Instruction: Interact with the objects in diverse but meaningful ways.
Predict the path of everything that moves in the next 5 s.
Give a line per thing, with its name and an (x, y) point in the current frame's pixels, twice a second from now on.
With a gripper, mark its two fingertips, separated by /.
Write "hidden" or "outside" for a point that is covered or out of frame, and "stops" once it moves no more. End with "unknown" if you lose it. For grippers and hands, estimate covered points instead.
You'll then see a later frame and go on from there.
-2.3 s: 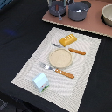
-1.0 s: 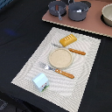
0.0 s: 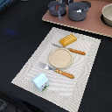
gripper: outside (65, 1)/outside (68, 5)/outside (71, 8)/outside (71, 14)/(73, 5) (71, 21)/(71, 11) (72, 30)/(69, 20) (73, 36)/(70, 27) (72, 41)/(69, 31) (71, 43)/(68, 34) (70, 45)/(67, 35)

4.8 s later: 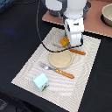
yellow toy bread loaf: (68, 40) (68, 40) (68, 40) (74, 32) (80, 24) (77, 32) (72, 44) (68, 51) (65, 54) (64, 56) (64, 57)
gripper: (71, 44)/(67, 35) (70, 43)/(68, 37) (70, 42)/(68, 37) (79, 35)/(76, 29) (84, 25)/(80, 19) (82, 33)/(79, 26) (75, 46)/(73, 39) (69, 54)/(68, 46) (67, 57)/(66, 49) (65, 59)/(65, 51) (68, 61)/(67, 48)

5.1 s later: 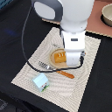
gripper: (69, 60)/(68, 47) (73, 53)/(71, 40) (69, 56)/(68, 41) (50, 71)/(55, 54) (33, 81)/(46, 65) (29, 83)/(45, 69) (32, 83)/(48, 69) (35, 84)/(49, 71) (35, 85)/(49, 72) (38, 84)/(47, 75) (43, 84)/(52, 76)

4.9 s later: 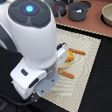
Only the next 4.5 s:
light blue milk carton: hidden hidden (53, 60) (49, 51) (46, 45) (45, 44) (42, 45) (40, 44) stops
gripper: (42, 85)/(50, 76) (48, 77)/(57, 67) (49, 60)/(59, 50) (45, 50)/(53, 41) (43, 44)/(50, 36) (44, 44)/(50, 37) (42, 46)/(47, 40) (37, 45)/(42, 37) (41, 41)/(48, 31) (46, 23)/(53, 13)

